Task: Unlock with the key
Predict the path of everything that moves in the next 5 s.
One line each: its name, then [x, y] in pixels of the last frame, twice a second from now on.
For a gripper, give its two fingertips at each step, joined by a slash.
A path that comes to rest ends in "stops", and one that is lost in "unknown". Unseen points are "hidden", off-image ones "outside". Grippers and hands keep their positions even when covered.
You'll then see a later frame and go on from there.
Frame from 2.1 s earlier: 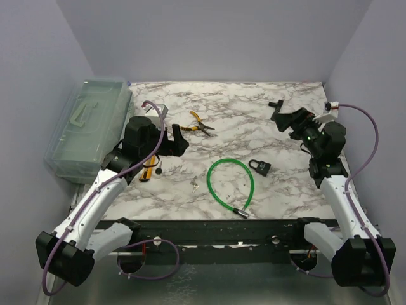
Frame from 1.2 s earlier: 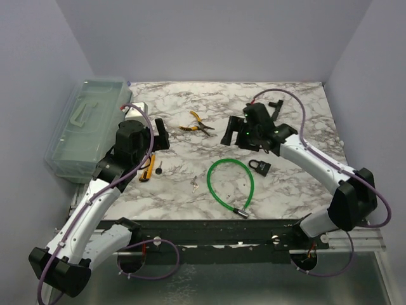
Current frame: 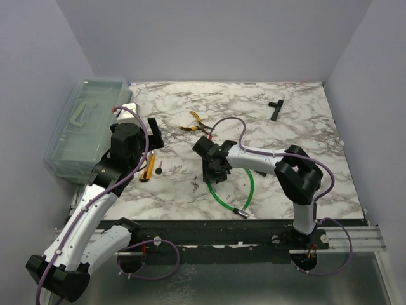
green cable lock: [230, 187] [231, 183] [232, 165] [236, 149] [226, 146] stops
robot's left gripper: [136, 134]/[159, 131] [136, 134]/[159, 131] [136, 134]/[159, 131] [137, 134]/[160, 131] [137, 134]/[160, 131] [137, 134]/[160, 131] [132, 134]/[155, 130] [126, 133]/[150, 128] [123, 133]/[147, 127] [123, 133]/[146, 127] [135, 132]/[158, 129]
robot's right gripper: [207, 182]/[216, 182] [207, 178]/[209, 178] [213, 153]/[214, 153] [218, 133]/[219, 133] [207, 124]/[216, 133] [201, 134]/[217, 140] [191, 165]/[206, 167] [191, 180]/[203, 181] [191, 182]/[198, 182] [194, 182]/[196, 182] [192, 180]/[193, 180]

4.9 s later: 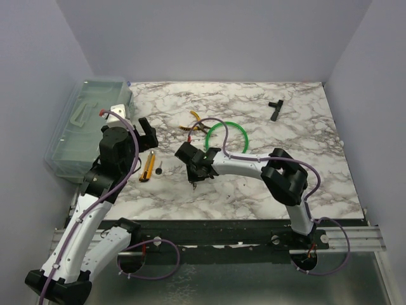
small silver keys: [194, 184] [193, 186] [202, 189] [201, 181] [205, 187] hidden hidden hidden hidden hidden hidden
robot's left gripper: [131, 133]/[153, 128] [150, 138]/[170, 135] [163, 153]/[180, 148] [171, 165]/[185, 158] [171, 165]/[183, 160] [163, 154]/[180, 151] [160, 153]/[177, 151] [158, 153]/[175, 151] stops
robot's right gripper: [192, 180]/[194, 180] [193, 180]/[194, 180] [202, 184]/[203, 184] [201, 175]/[201, 175] [203, 182]/[203, 182] [212, 198]/[224, 194] [208, 196]/[218, 191] [207, 198]/[215, 193] [205, 203]/[213, 198] [206, 200]/[212, 196] [206, 198]/[209, 196]

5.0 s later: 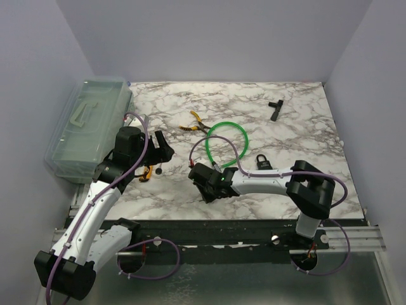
small silver keys: hidden hidden hidden hidden hidden hidden hidden [206, 197] [206, 193] [206, 186] [204, 180]
robot's left gripper: [156, 153]/[173, 150] [157, 153]/[174, 150] [164, 161]/[179, 156] [171, 166]/[184, 160] [171, 168]/[184, 161] [171, 168]/[184, 161] [171, 168]/[184, 162] [172, 169]/[185, 163] [178, 176]/[188, 168] [186, 181]/[192, 173] [196, 177]/[199, 169]
robot's right gripper: [205, 198]/[208, 196] [206, 196]/[208, 195] [207, 195]/[209, 194] [208, 192]/[209, 192] [207, 196]/[213, 194] [204, 196]/[210, 193] [204, 193]/[204, 193] [208, 196]/[208, 196] [206, 188]/[206, 188] [206, 180]/[207, 180] [205, 175]/[205, 175]

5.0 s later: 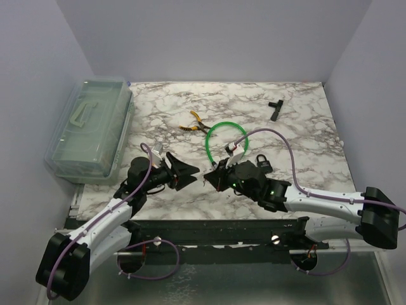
small silver keys: [204, 180] [203, 178] [202, 177] [200, 176] [199, 176] [199, 177] [199, 174] [197, 165] [196, 163] stops
robot's left gripper: [196, 177]/[199, 169] [200, 175]/[202, 166] [200, 175]/[201, 165] [201, 173]/[202, 165] [201, 170]/[201, 166] [200, 166]/[200, 166] [201, 164]/[201, 164] [199, 152]/[199, 152] [199, 151]/[199, 151] [198, 150]/[198, 150] [196, 148]/[196, 148]
robot's right gripper: [205, 175]/[205, 175] [204, 170]/[204, 170] [203, 170]/[203, 170] [202, 170]/[202, 170] [201, 170]/[201, 170] [201, 171]/[201, 171] [198, 177]/[209, 171] [206, 167]/[211, 164] [200, 167]/[203, 164] [194, 164]/[196, 160] [193, 164]/[195, 161]

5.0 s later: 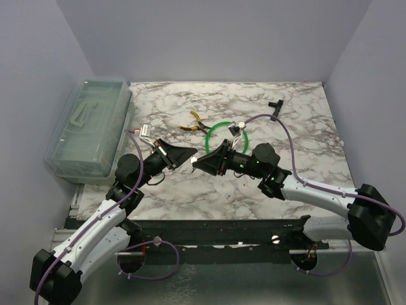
green cable lock: [226, 146] [226, 146] [226, 146] [226, 146] [226, 146] [226, 146] [226, 146] [226, 146] [232, 148] [233, 149] [232, 151]
small silver keys: [193, 162] [193, 162] [193, 163] [196, 163] [223, 167] [235, 187] [239, 191] [240, 194] [241, 194] [239, 194] [228, 194]
robot's left gripper: [196, 148]/[196, 148] [196, 148]/[196, 148] [195, 147]/[195, 147] [189, 150]/[194, 147] [186, 148]/[197, 143] [207, 158]/[219, 155] [210, 158]/[221, 156] [210, 164]/[220, 162] [214, 165]/[216, 165] [215, 165]/[216, 165] [215, 169]/[216, 168]
robot's right gripper: [193, 164]/[195, 161] [192, 163]/[193, 161] [192, 162]/[192, 161] [196, 163]/[196, 162] [223, 166]/[223, 166] [235, 185]/[235, 185] [239, 189]/[239, 189] [241, 192]/[241, 192] [241, 192]/[241, 192] [239, 193]/[239, 193] [228, 193]/[228, 193]

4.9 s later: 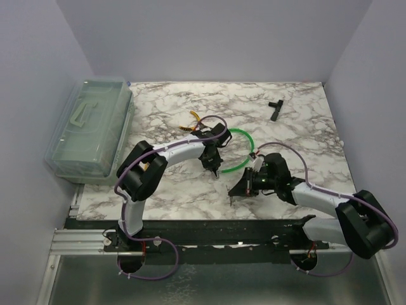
small silver keys: [230, 195] [224, 191] [222, 189] [221, 188] [221, 188] [222, 189] [221, 188] [219, 187] stops
robot's right gripper: [229, 193]/[230, 193] [223, 190]/[223, 190] [223, 188]/[223, 188] [222, 186]/[222, 186] [221, 185]/[221, 185] [223, 189]/[223, 189] [221, 187]/[221, 188] [220, 186]/[220, 186] stops

